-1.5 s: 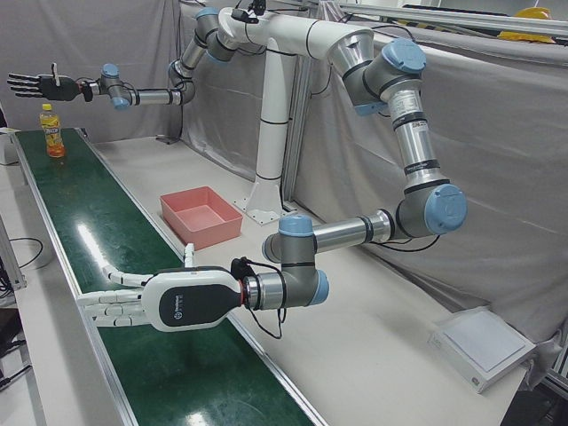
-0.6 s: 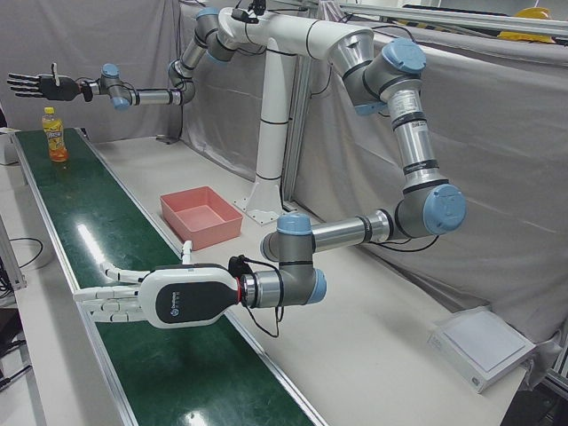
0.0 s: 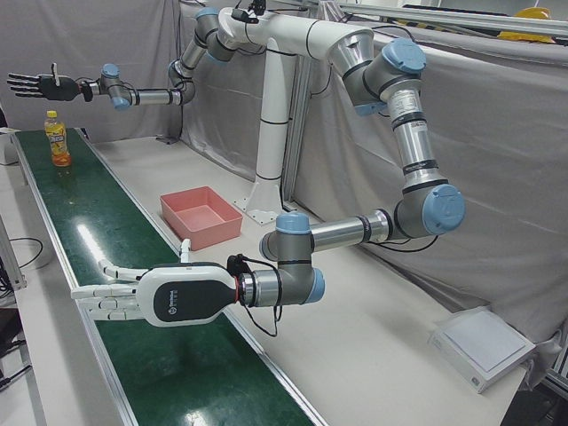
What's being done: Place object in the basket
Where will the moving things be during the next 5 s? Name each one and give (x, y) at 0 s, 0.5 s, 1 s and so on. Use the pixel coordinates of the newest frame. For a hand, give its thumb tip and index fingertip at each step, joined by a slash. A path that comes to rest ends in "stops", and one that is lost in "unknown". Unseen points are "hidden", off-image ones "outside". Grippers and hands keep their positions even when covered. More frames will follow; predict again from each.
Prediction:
orange drink bottle with yellow cap: (57, 139) (59, 142) (61, 145) (63, 147) (64, 150) (65, 152) (68, 155) (70, 159) (72, 162) (74, 165) (76, 168)
right robot hand: (186, 241)/(101, 263) (183, 239)/(94, 267) (180, 238)/(86, 271) (178, 237)/(80, 273) (178, 237)/(78, 272) (178, 236)/(76, 272) (173, 233)/(73, 266) (168, 229)/(69, 259) (164, 226)/(66, 254) stops

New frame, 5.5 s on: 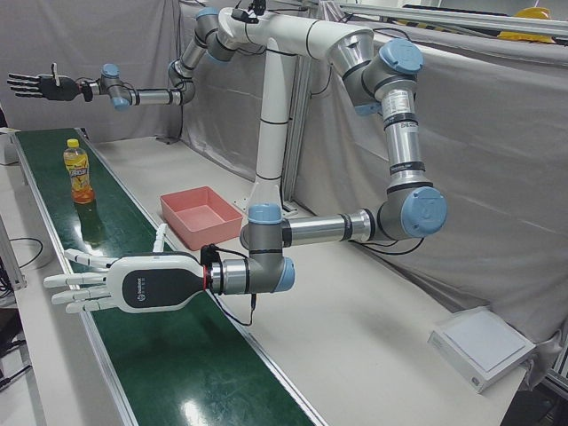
orange drink bottle with yellow cap: (79, 172) (81, 176) (83, 180) (86, 184) (88, 188) (90, 191) (93, 195) (96, 200) (99, 205) (103, 210) (106, 215)
right robot hand: (163, 225)/(66, 253) (163, 223)/(62, 255) (162, 221)/(59, 255) (162, 221)/(58, 253) (162, 219)/(59, 251) (162, 220)/(61, 251) (159, 218)/(60, 247) (154, 216)/(58, 242) (148, 213)/(55, 237) (145, 210)/(53, 231) (144, 206)/(52, 226)

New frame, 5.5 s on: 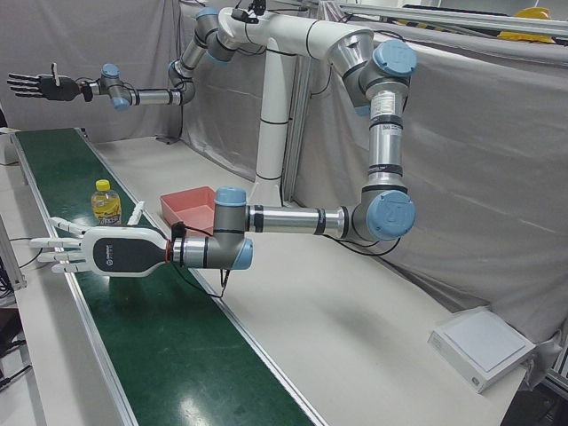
orange drink bottle with yellow cap: (109, 220) (111, 224) (112, 229) (115, 226) (119, 206) (123, 186) (131, 172) (147, 167) (163, 161) (176, 161) (186, 169)
right robot hand: (142, 202)/(51, 220) (141, 199)/(54, 215) (140, 196)/(57, 210) (138, 189)/(63, 200) (135, 175)/(77, 179) (132, 161)/(92, 159) (136, 151)/(108, 145) (154, 149)/(128, 141) (172, 147)/(148, 138) (187, 149)/(161, 140) (197, 156)/(165, 149)

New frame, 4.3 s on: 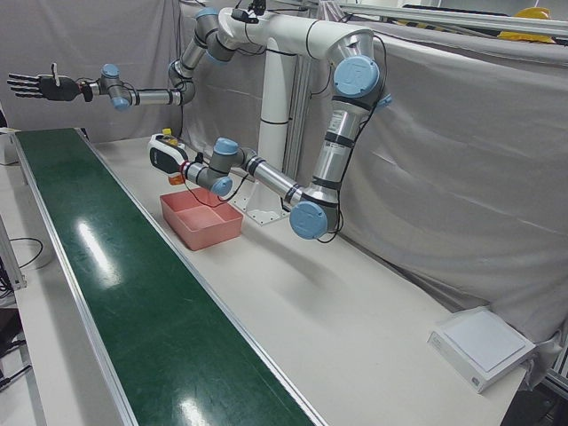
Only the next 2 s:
orange drink bottle with yellow cap: (172, 158) (182, 166) (188, 180) (192, 199) (196, 219)
right robot hand: (183, 146)/(160, 136) (193, 153)/(163, 145) (201, 153)/(164, 145) (207, 148)/(163, 138) (214, 143)/(162, 131)

